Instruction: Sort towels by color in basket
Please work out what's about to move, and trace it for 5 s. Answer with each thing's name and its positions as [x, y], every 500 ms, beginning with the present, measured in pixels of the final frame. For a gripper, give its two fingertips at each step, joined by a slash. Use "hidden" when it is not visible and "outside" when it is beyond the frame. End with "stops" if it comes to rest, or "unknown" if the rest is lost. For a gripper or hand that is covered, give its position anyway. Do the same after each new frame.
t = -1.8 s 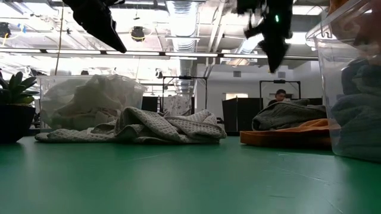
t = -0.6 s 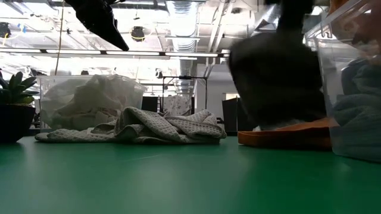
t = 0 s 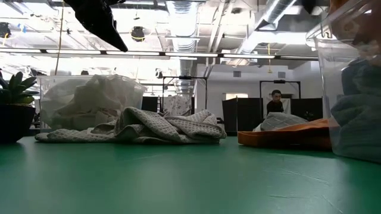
dark gray towel: [318, 3] [354, 24] [356, 36] [357, 40] [358, 44] [359, 48] [365, 45] [370, 43] [375, 42] [372, 43] [369, 44]
robot's left gripper: [126, 50]/[125, 50] [125, 51]/[124, 51] [126, 51]/[125, 50] [125, 51]/[124, 51] [125, 51]/[123, 52] [123, 53]/[121, 53] stops
robot's right gripper: outside outside outside outside outside outside outside outside outside outside [295, 69]/[296, 67]

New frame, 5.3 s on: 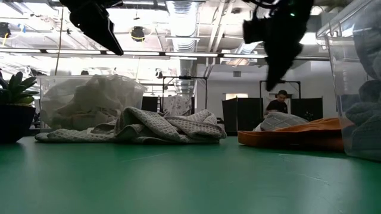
orange towel: [293, 134] [293, 134] [293, 134] [300, 124] [298, 104] [278, 56] [336, 54] [341, 84] [329, 103] stops
robot's right gripper: [266, 90]/[266, 92] [248, 102]/[247, 107] [243, 135]/[243, 131] [257, 140]/[257, 140] [267, 67]/[266, 68] outside outside outside outside outside outside

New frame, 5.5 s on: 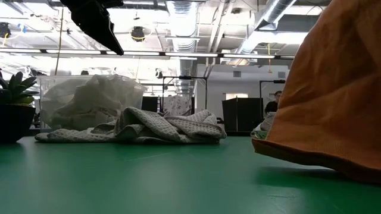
dark gray towel: hidden hidden hidden hidden hidden hidden hidden hidden [368, 45] [368, 46] [364, 54]
orange towel: [331, 101] [331, 101] [331, 101] [331, 101] [331, 101] [333, 99] [333, 80] [323, 39] hidden hidden hidden
robot's left gripper: [122, 53]/[121, 53] [122, 53]/[121, 53] [122, 53]/[121, 53] [107, 63]/[103, 64] [94, 57]/[91, 57] [91, 42]/[88, 40] [97, 31]/[95, 27] [98, 29]/[96, 24] stops
robot's right gripper: outside outside/[284, 25] [243, 48]/[239, 65] [269, 98]/[257, 109] [289, 114]/[273, 122] [308, 110]/[299, 116] [299, 33]/[298, 34] outside outside outside outside

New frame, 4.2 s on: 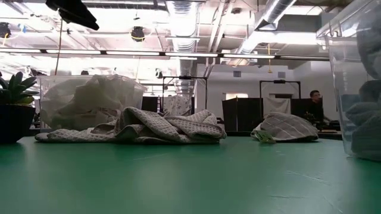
dark gray towel: [369, 45] [367, 46] [362, 59] stops

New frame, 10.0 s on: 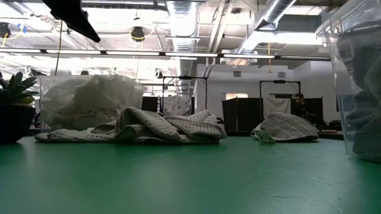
gray checked towel: [286, 128] [286, 128] [286, 128] [286, 128] [286, 128] [286, 128] [277, 130] [269, 125] hidden hidden hidden
robot's left gripper: [99, 41]/[97, 38] [100, 40]/[98, 37] [101, 40]/[98, 37] [145, 16]/[146, 10] outside [155, 19]/[158, 15] [131, 14]/[131, 6] [130, 6]/outside outside stops
robot's right gripper: outside outside outside [290, 58]/[293, 57] [261, 95]/[267, 93] [283, 115]/[291, 111] [274, 131]/[282, 130] [275, 125]/[276, 125] outside outside outside

